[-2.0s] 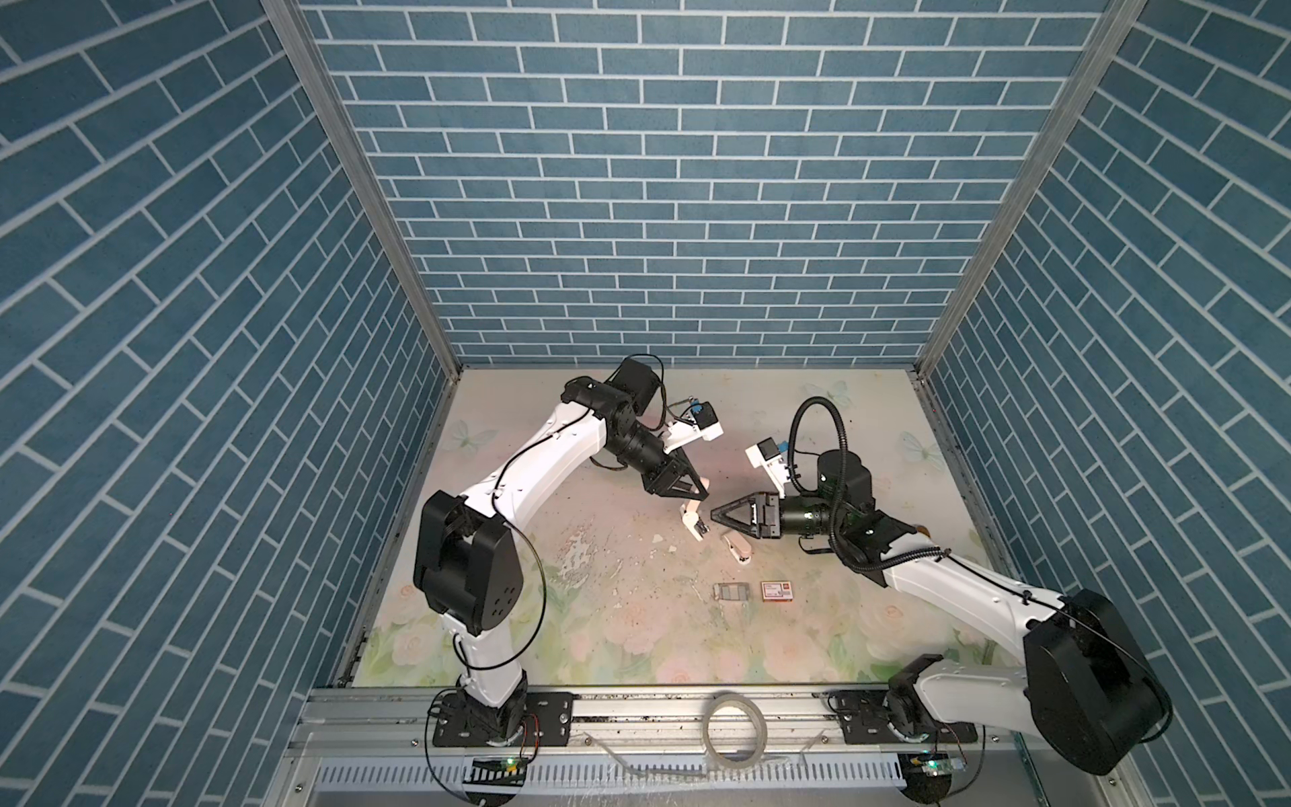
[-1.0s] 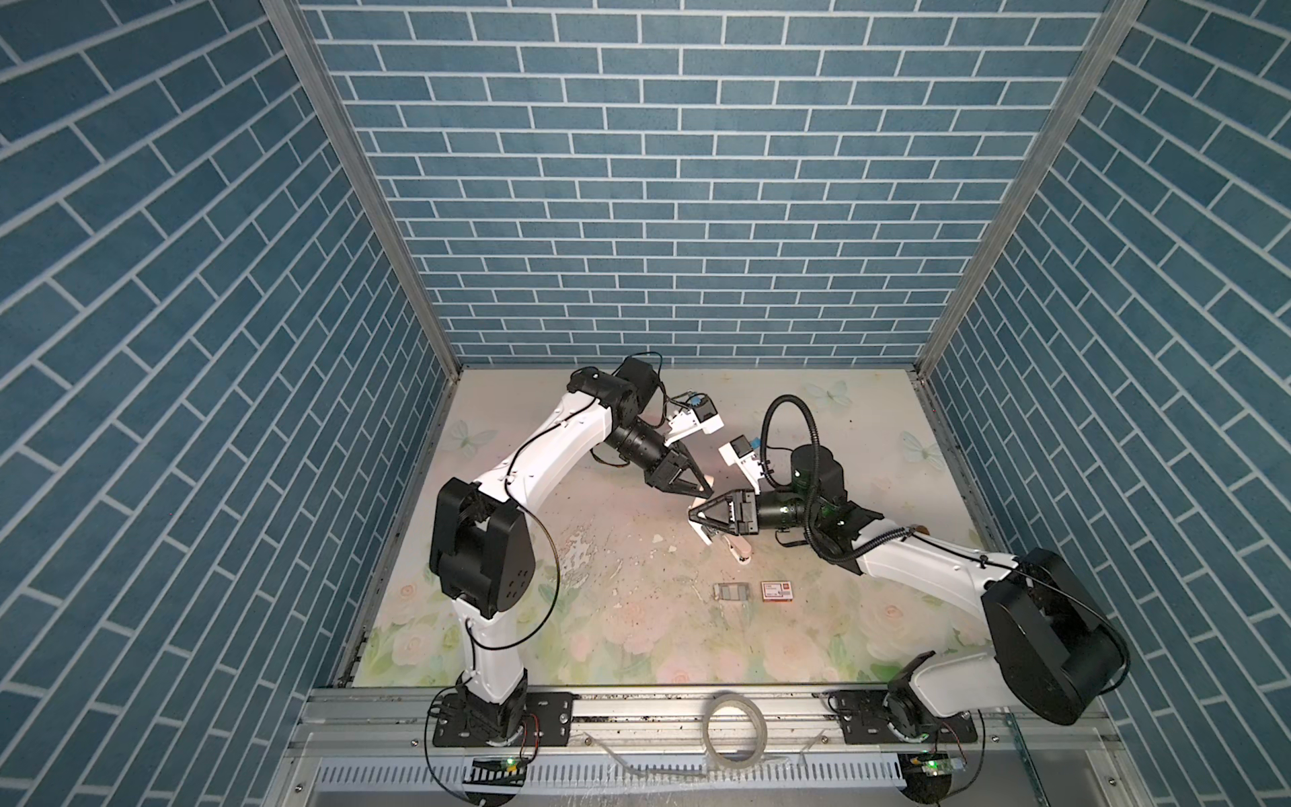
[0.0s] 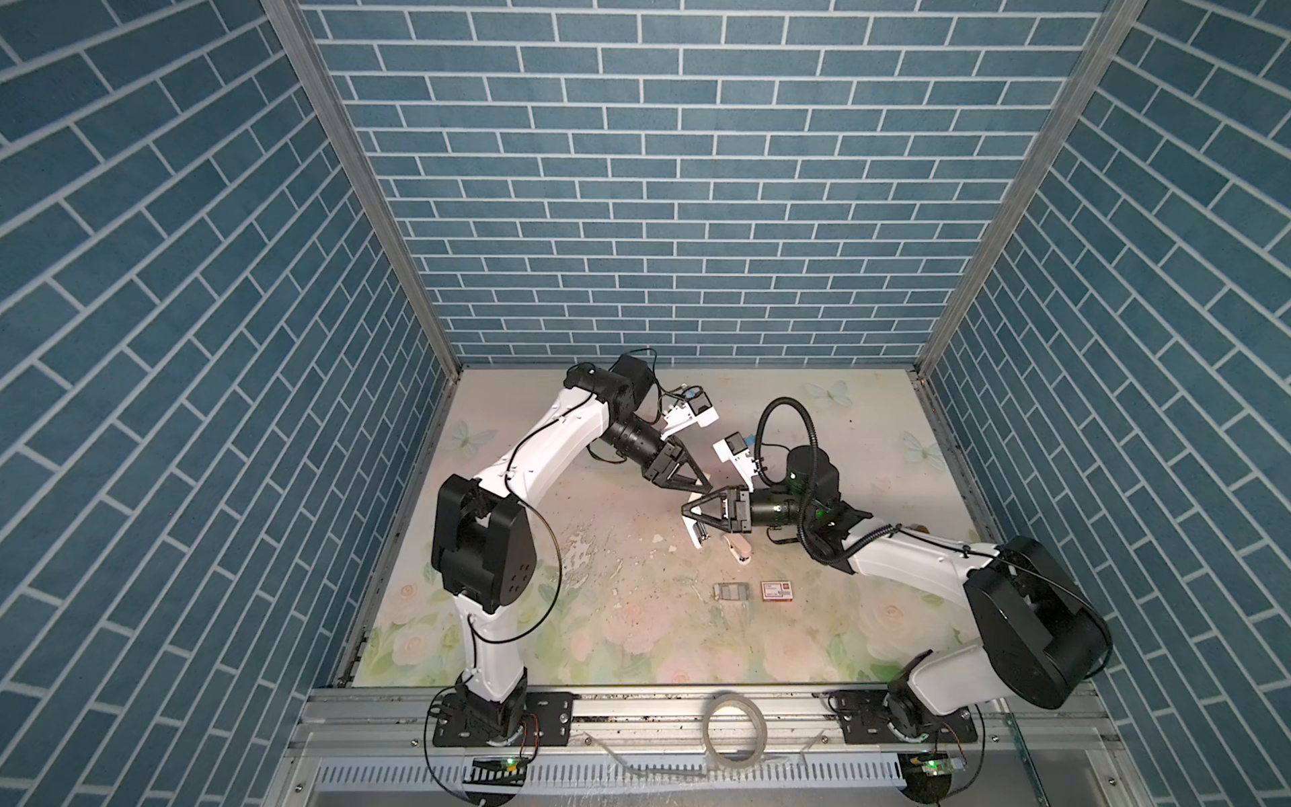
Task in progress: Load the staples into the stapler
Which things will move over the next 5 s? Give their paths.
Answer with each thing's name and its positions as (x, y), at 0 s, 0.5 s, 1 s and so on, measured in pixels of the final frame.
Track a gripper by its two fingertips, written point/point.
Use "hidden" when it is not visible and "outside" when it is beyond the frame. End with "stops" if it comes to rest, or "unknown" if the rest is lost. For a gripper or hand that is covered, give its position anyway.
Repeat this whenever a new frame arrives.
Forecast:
robot's left gripper: (704, 482)/(708, 489) (678, 470)/(688, 482) (608, 432)/(630, 452) (593, 431)/(619, 450) (592, 436)/(619, 455) (596, 436)/(622, 456) (596, 437)/(623, 458) (594, 428)/(623, 453) (645, 429)/(666, 464) (735, 497)/(735, 532) (754, 526)/(745, 559)
robot's right gripper: (683, 509)/(685, 507) (680, 505)/(684, 506) (681, 505)/(690, 505) (674, 512)/(684, 509) (667, 513)/(678, 509) (666, 521)/(677, 516) (660, 524)/(683, 513) (673, 528)/(699, 515) (732, 509)/(756, 504) (817, 517)/(836, 523) (833, 525)/(850, 533)

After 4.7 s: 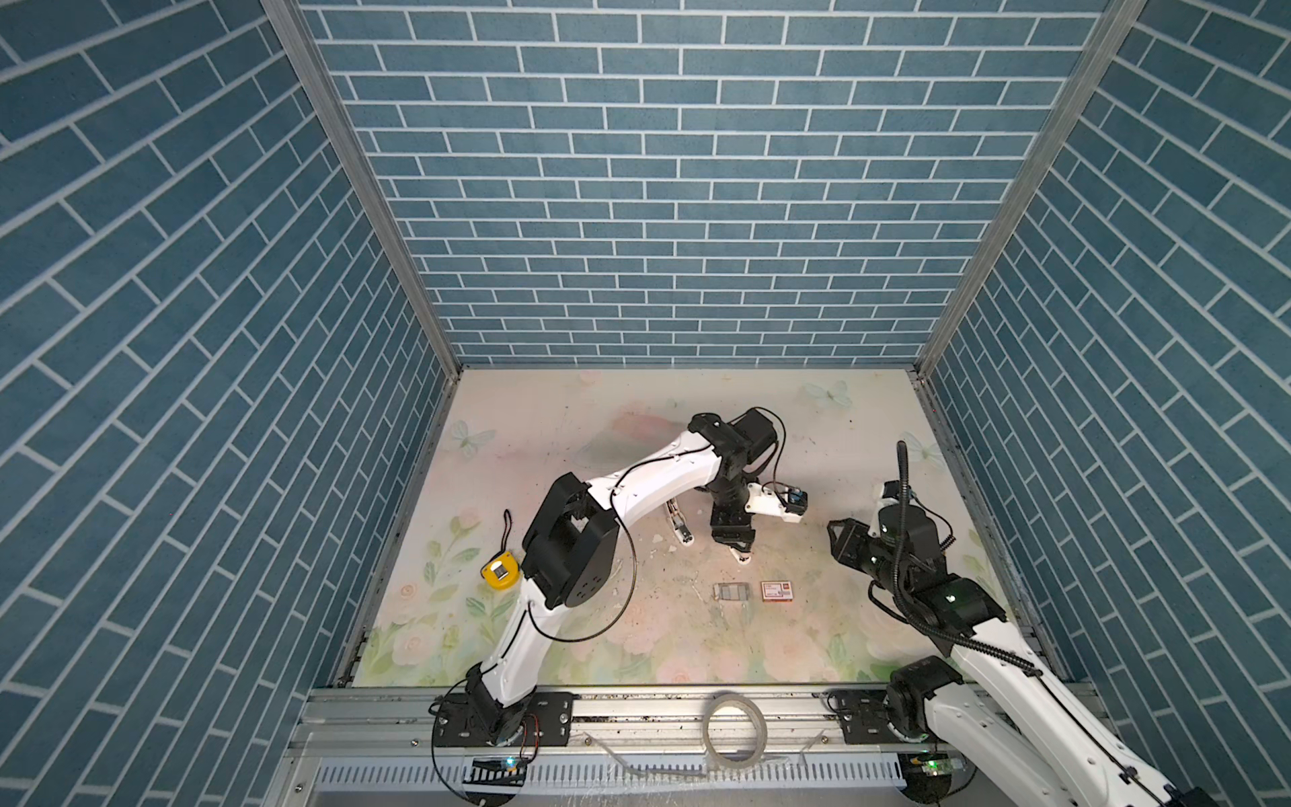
pink mini stapler: (738, 545) (738, 545) (738, 546) (738, 547) (738, 547) (736, 540) (730, 524) (720, 513) stops
robot's left gripper: (748, 515)/(745, 550) (752, 529)/(742, 558) (745, 542)/(737, 562) (747, 539)/(742, 553) (748, 544)/(744, 556) (748, 543)/(744, 554) (737, 506)/(737, 517) (726, 502)/(727, 514) (730, 501)/(733, 512) (734, 499)/(737, 510) (742, 488)/(745, 500)
robot's right gripper: (831, 524)/(848, 532) (832, 528)/(849, 536) (831, 529)/(847, 537) (829, 532)/(845, 539) (829, 531)/(844, 538) (827, 533)/(840, 539) (795, 532)/(805, 537) (754, 507)/(760, 511) (744, 504)/(749, 507) (740, 513)/(744, 517) (733, 516)/(737, 519)

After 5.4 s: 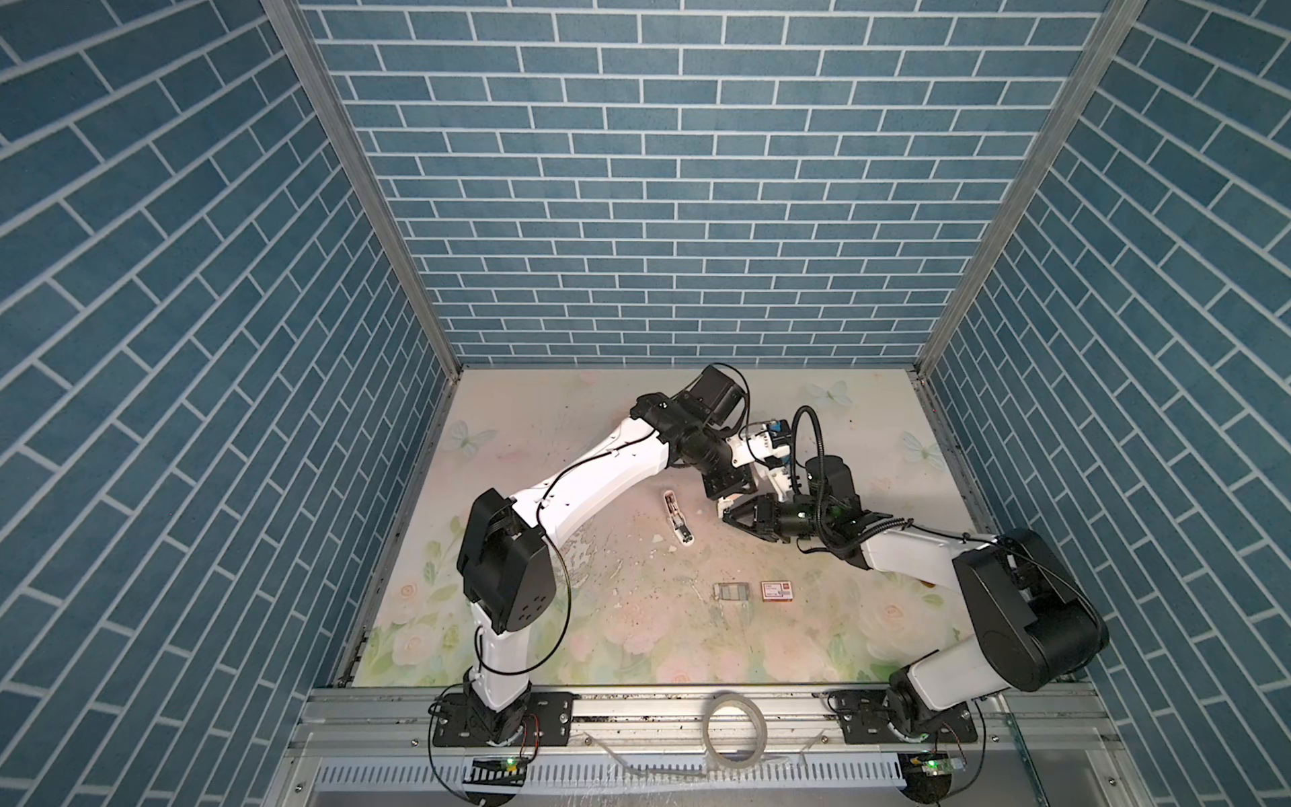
robot's left gripper: (750, 479)/(753, 490) (741, 468)/(745, 478) (751, 469)/(754, 477) (760, 471)/(762, 478) (765, 472)/(766, 477) (764, 471)/(766, 475) (755, 459)/(763, 472) (679, 402)/(698, 424) (645, 423)/(666, 448) (642, 431)/(663, 456) (641, 433)/(661, 459)
robot's right gripper: (723, 517)/(728, 520) (739, 520)/(749, 525) (745, 506)/(752, 506) (745, 501)/(748, 499) (738, 502)/(740, 500) (738, 499)/(739, 497) (736, 495)/(739, 496) (743, 505)/(750, 505) (734, 522)/(744, 520) (725, 525)/(737, 522) (720, 526)/(731, 522)

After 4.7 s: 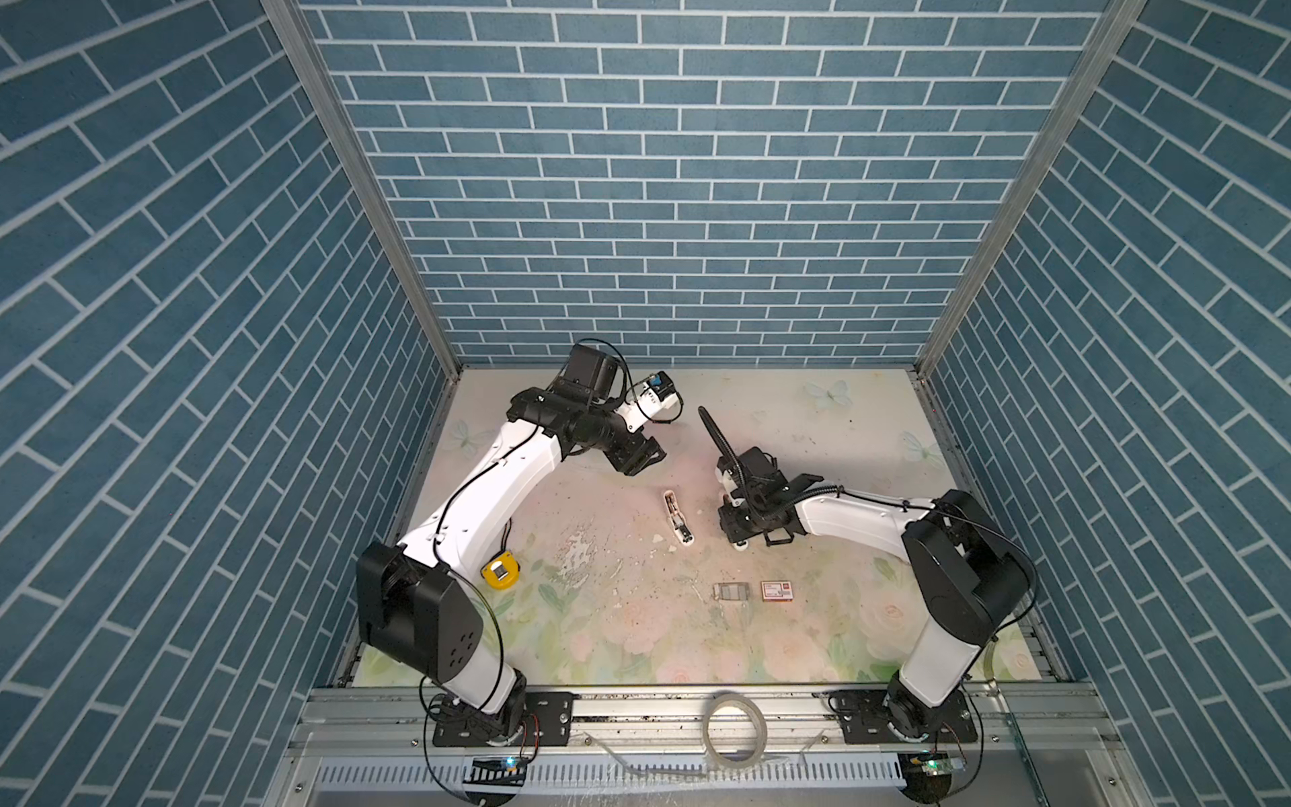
robot's right gripper: (722, 526)/(734, 522) (719, 527)/(730, 523) (717, 529)/(734, 521) (726, 527)/(744, 520) (735, 558)/(748, 555) (729, 588)/(740, 586) (721, 586)/(732, 584) stops

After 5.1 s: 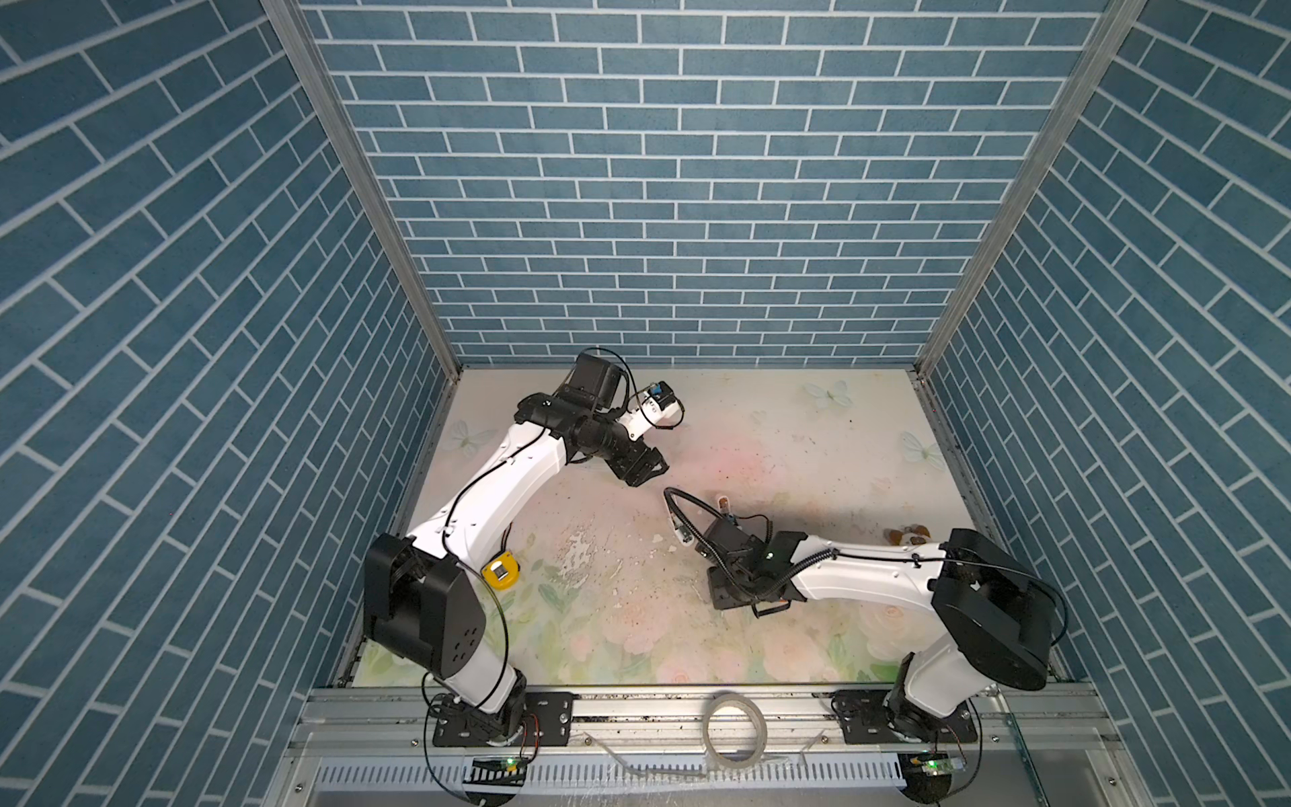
robot's left gripper: (642, 441)/(665, 469) (642, 441)/(665, 469) (642, 441)/(665, 469) (641, 441)/(665, 468) (642, 439)/(665, 466) (627, 425)/(652, 451) (600, 415)/(628, 440) (591, 428)/(620, 451) stops
robot's right gripper: (719, 591)/(728, 590) (718, 592)/(727, 590) (719, 590)/(725, 589) (719, 589)/(725, 588) (719, 585)/(724, 584) (717, 579)/(723, 577) (683, 540)/(688, 538) (680, 525)/(685, 523) stops

